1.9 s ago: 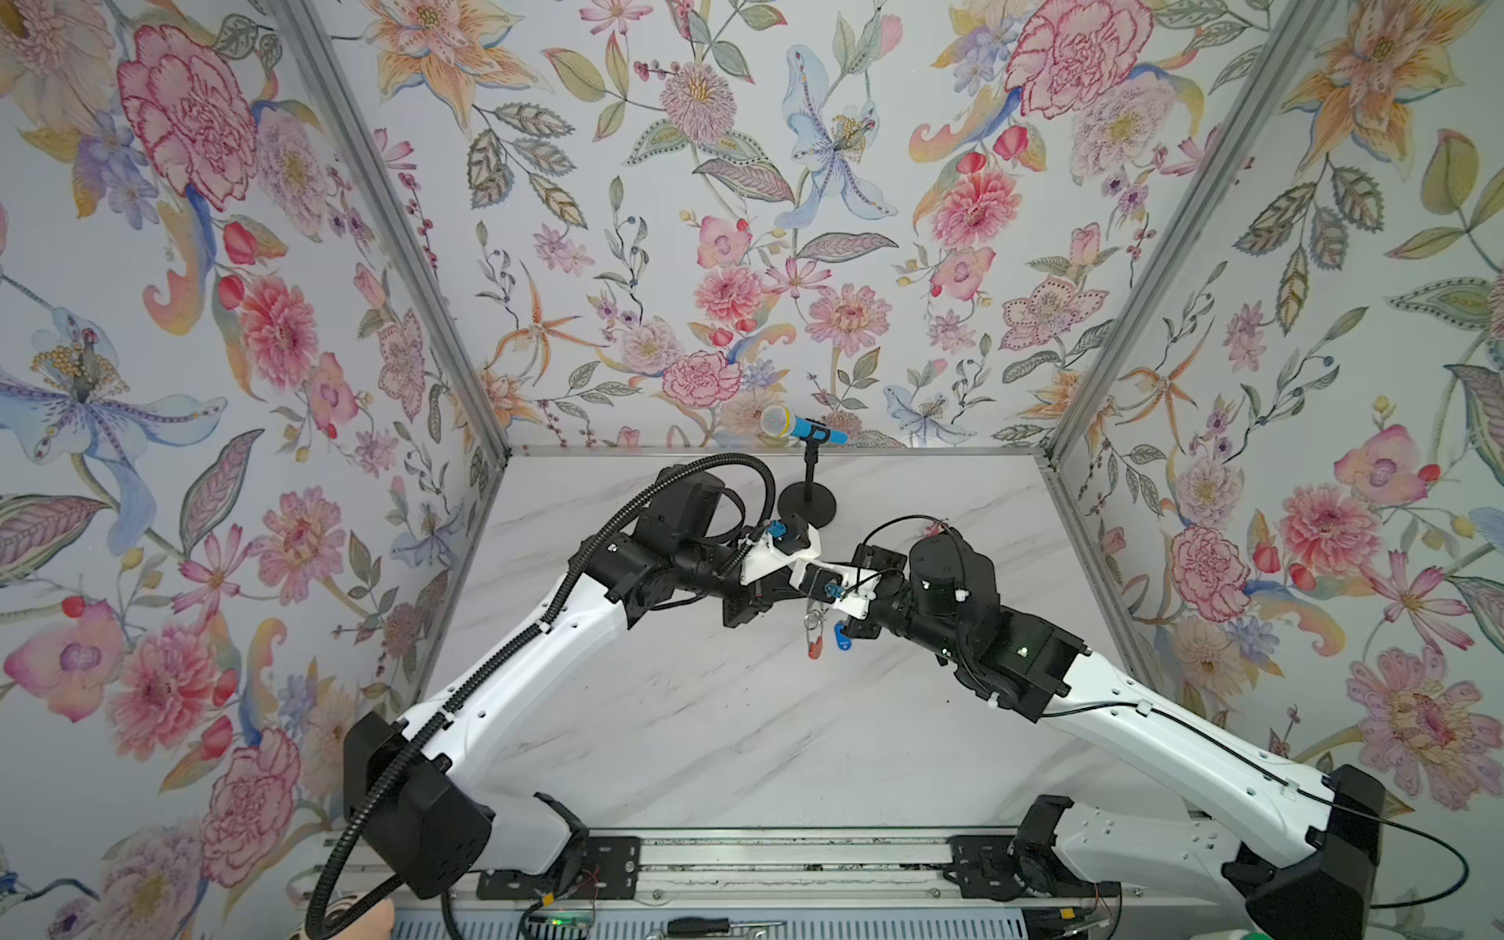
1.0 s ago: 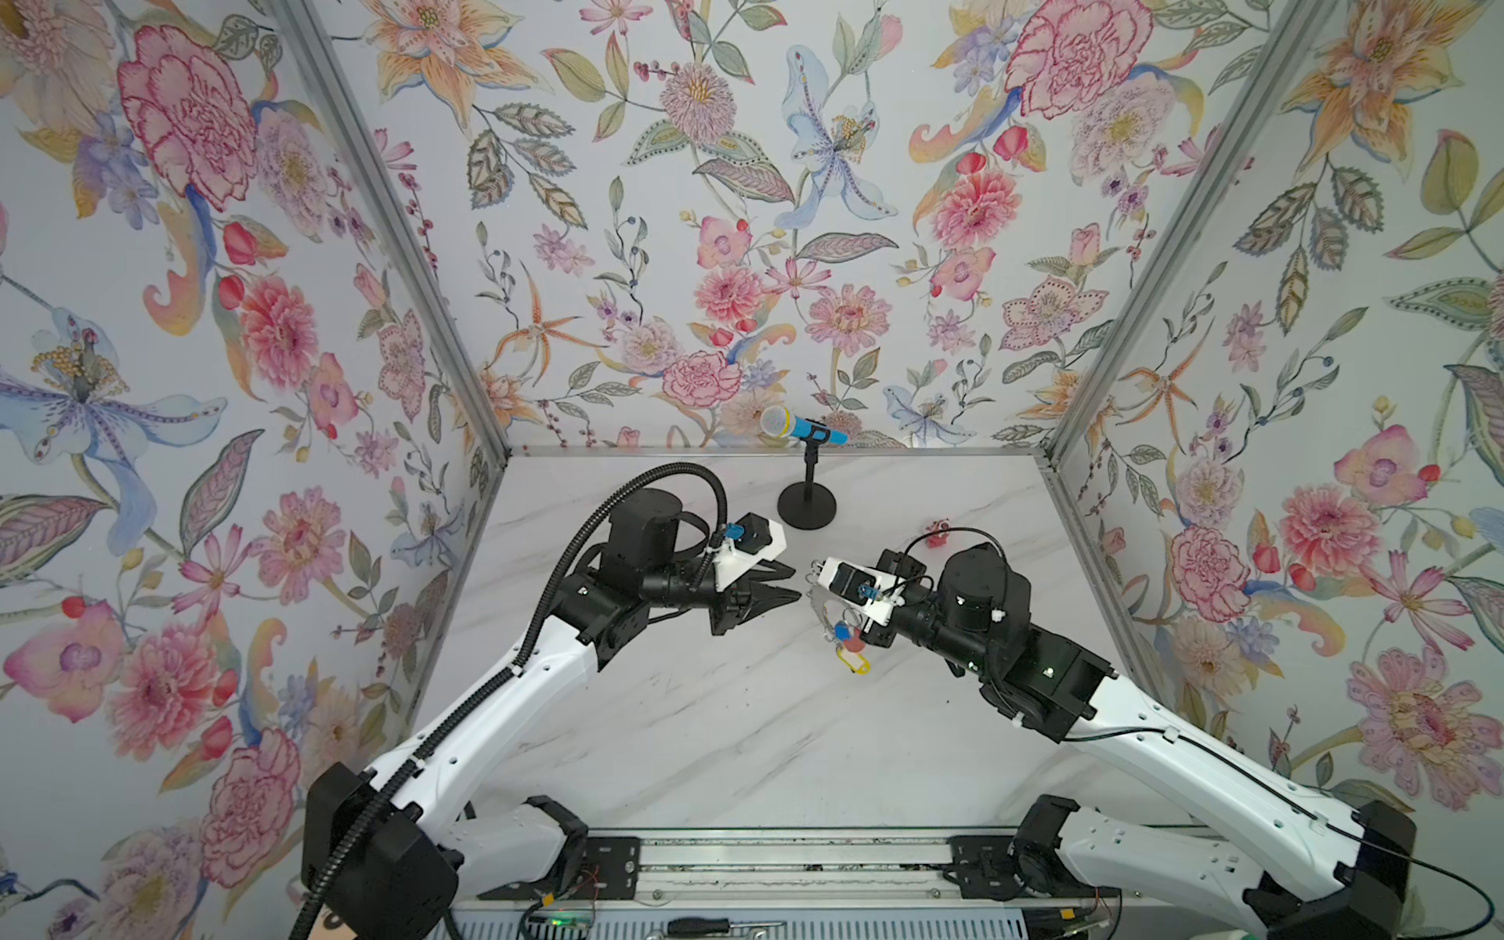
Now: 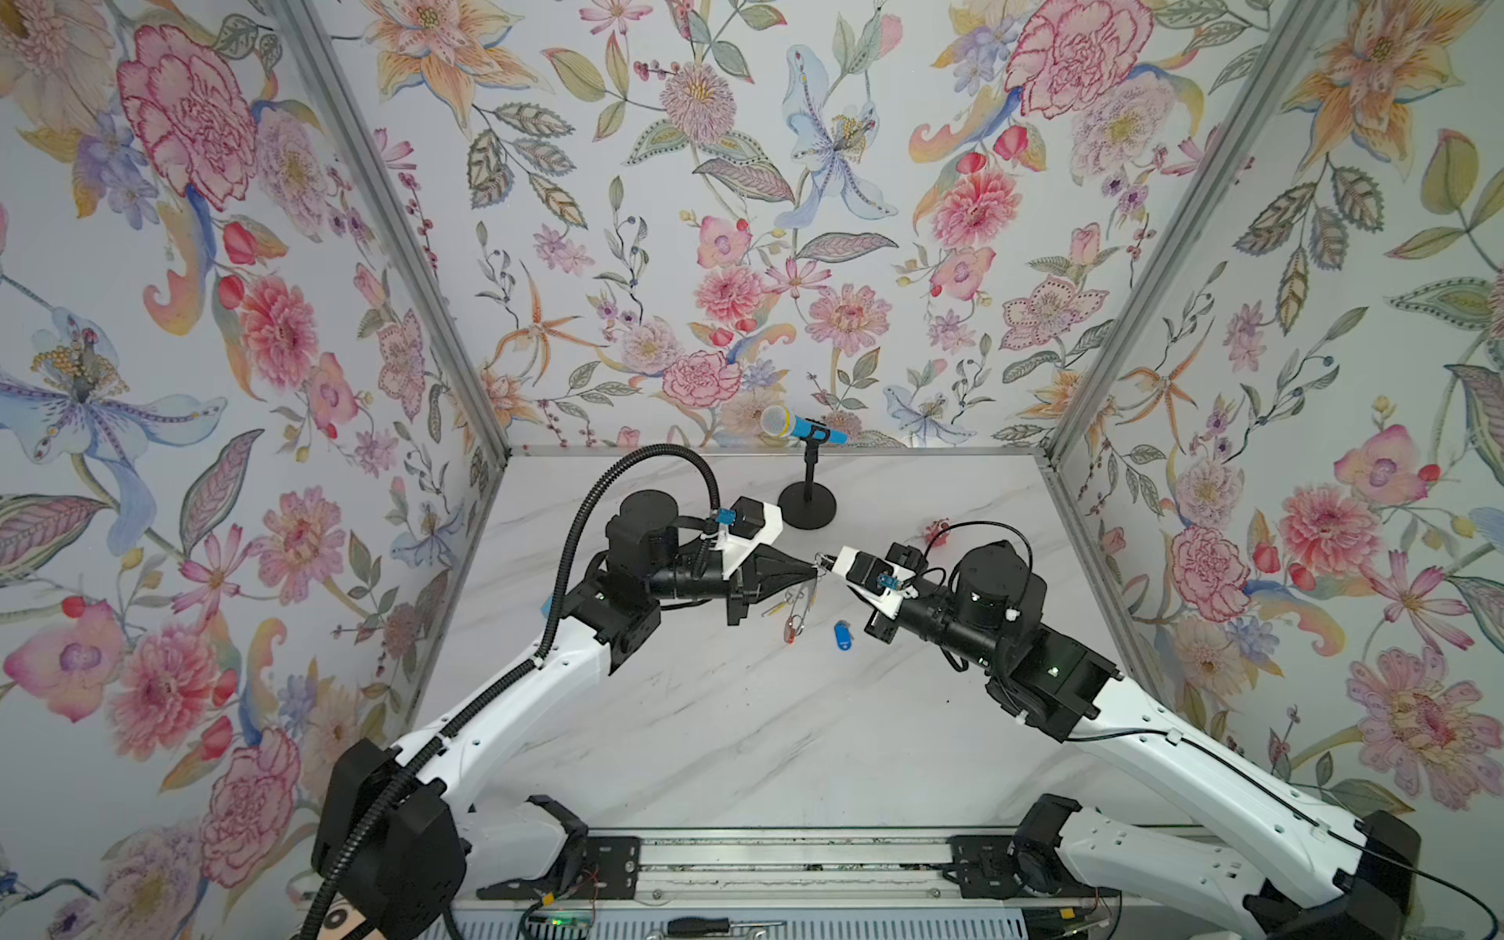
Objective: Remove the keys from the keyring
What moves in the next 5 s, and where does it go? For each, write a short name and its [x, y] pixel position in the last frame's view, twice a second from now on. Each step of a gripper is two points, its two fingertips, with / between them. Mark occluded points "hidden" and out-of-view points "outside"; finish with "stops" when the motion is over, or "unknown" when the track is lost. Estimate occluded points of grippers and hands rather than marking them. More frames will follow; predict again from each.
key with yellow tag: [792, 625] [780, 637] [787, 641] [808, 611] [799, 639] [811, 637] [815, 599] [817, 607] [807, 633] [797, 631] [802, 609]

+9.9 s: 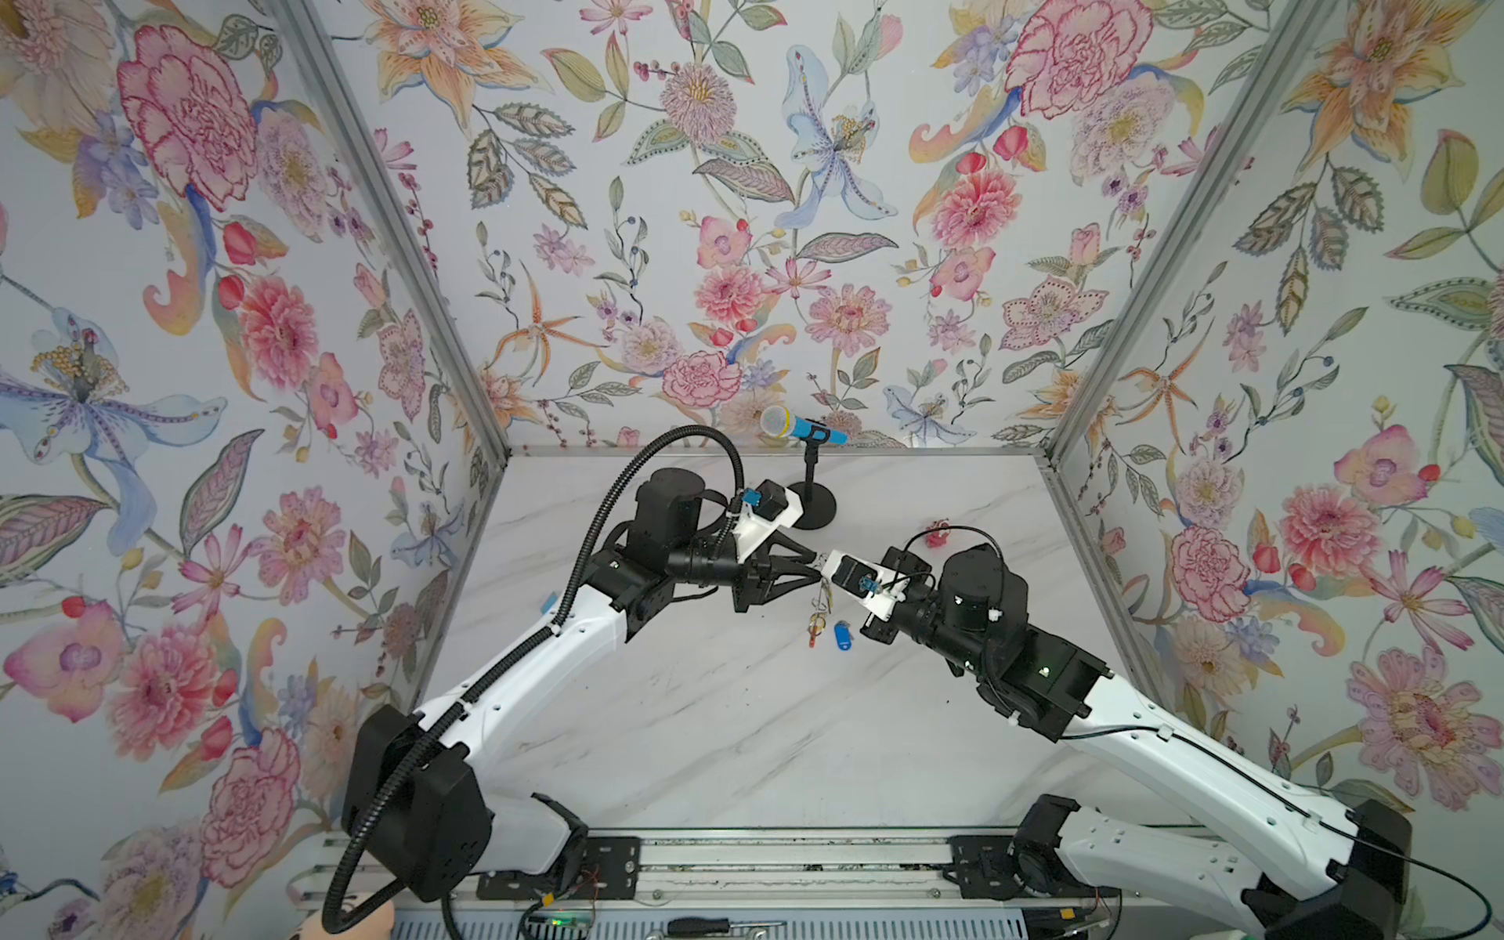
robot's left gripper: [815, 558]/[820, 575] [818, 562]/[822, 578] [830, 568]/[831, 573] [832, 574]/[832, 574] [831, 568]/[833, 576] [832, 569]/[833, 569] [829, 574]/[829, 574] [822, 584]/[822, 584] [825, 580]/[825, 580] [825, 567]/[828, 575] [794, 533]/[809, 563]

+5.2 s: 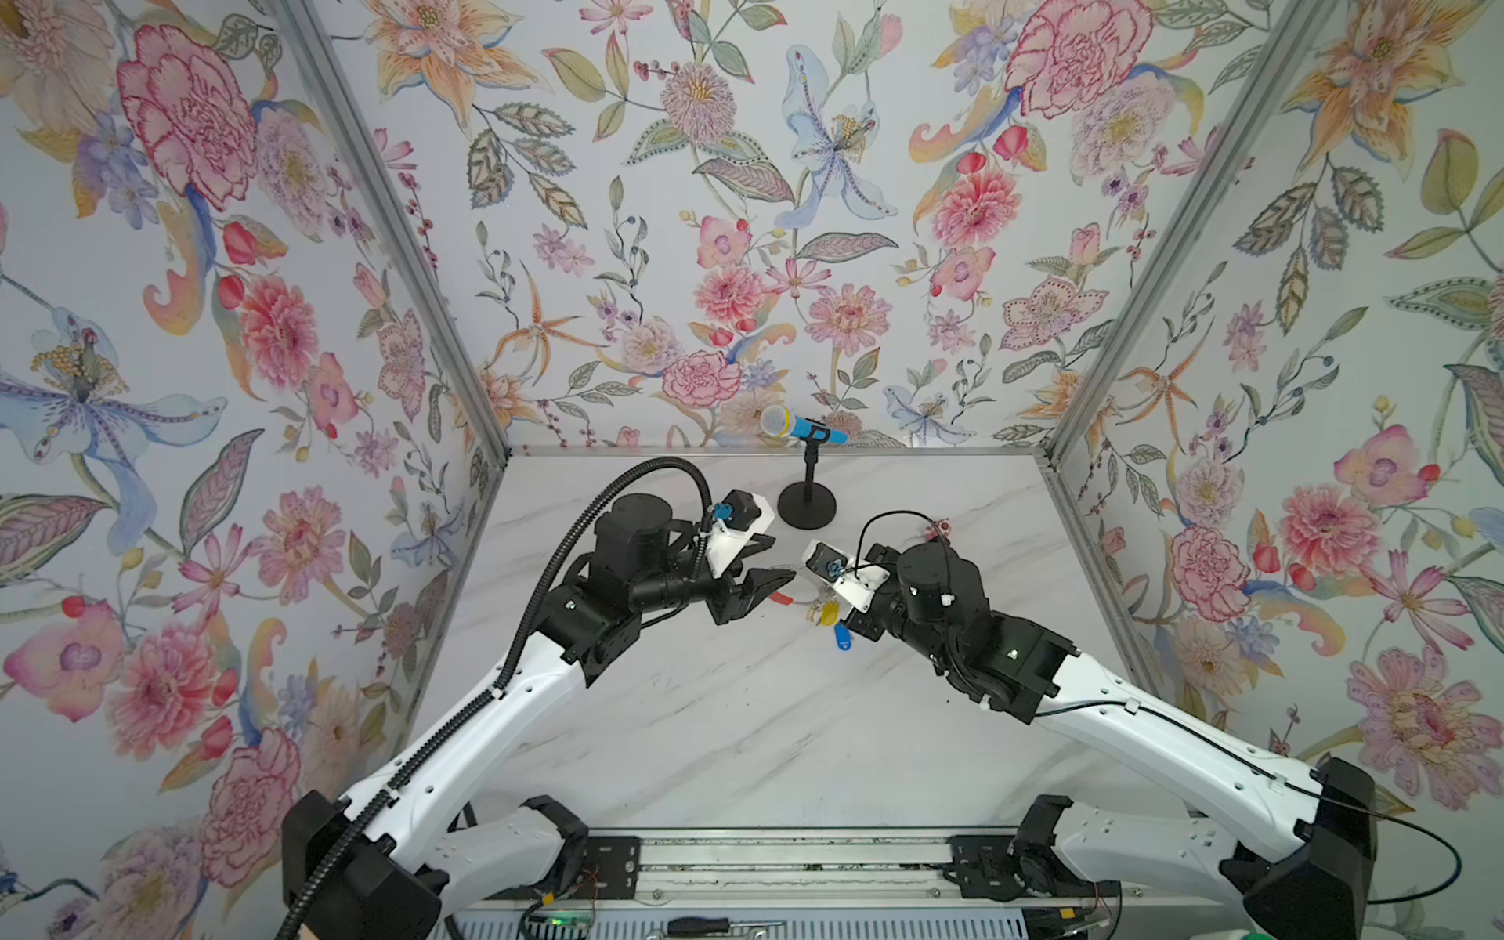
key with yellow tag: [825, 613] [832, 604] [832, 606] [813, 624] [817, 626] [808, 622] [808, 627] stops
robot's left gripper: [774, 543]/[793, 573] [796, 593]/[808, 617] [807, 587]/[820, 608] [805, 564]/[819, 585] [803, 555]/[817, 574] [808, 561]/[812, 568] [808, 564]/[808, 564] [808, 559]/[808, 560] [806, 562]/[807, 562] [809, 586]/[809, 586] [799, 584]/[799, 584]
robot's right gripper: [830, 562]/[831, 561] [825, 560]/[826, 559] [823, 558]/[825, 557] [823, 566]/[824, 564] [822, 572]/[823, 570] [822, 572]/[823, 570] [824, 572]/[825, 571] [831, 566]/[832, 565] [831, 572]/[832, 570] [853, 551]/[854, 550] [870, 551]/[872, 551]

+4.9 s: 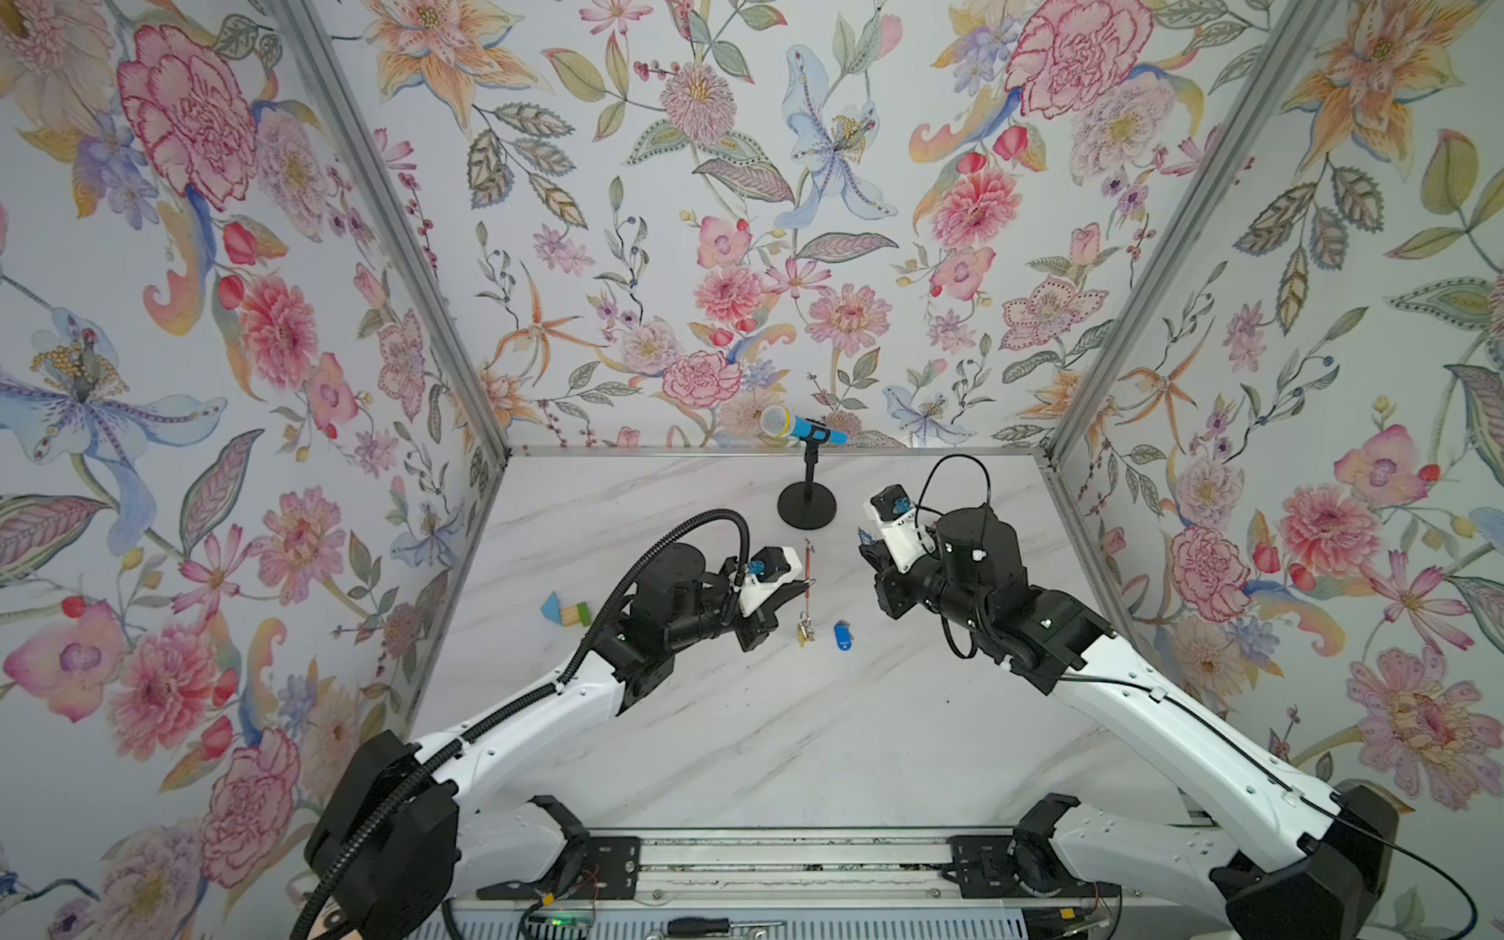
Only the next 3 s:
metal keyring with red grip: [806, 578] [781, 574] [769, 574] [742, 593] [725, 614] [707, 618] [689, 623]
key with yellow tag: [804, 630] [772, 630] [766, 631] [753, 631] [743, 647] [722, 650] [700, 653]
key with blue tag: [862, 538] hidden hidden [858, 639] stops
robot's left gripper: [805, 585]/[805, 585] [772, 577]/[772, 577] [765, 575]/[765, 575] [745, 588]/[746, 588] [718, 594]/[722, 595] [687, 609]/[702, 614] [611, 576]/[661, 585]
robot's right gripper: [863, 548]/[864, 548] [863, 623]/[864, 623] [859, 644]/[865, 642] [854, 622]/[879, 613] [850, 610]/[882, 597] [854, 607]/[890, 594] [919, 602]/[973, 599]

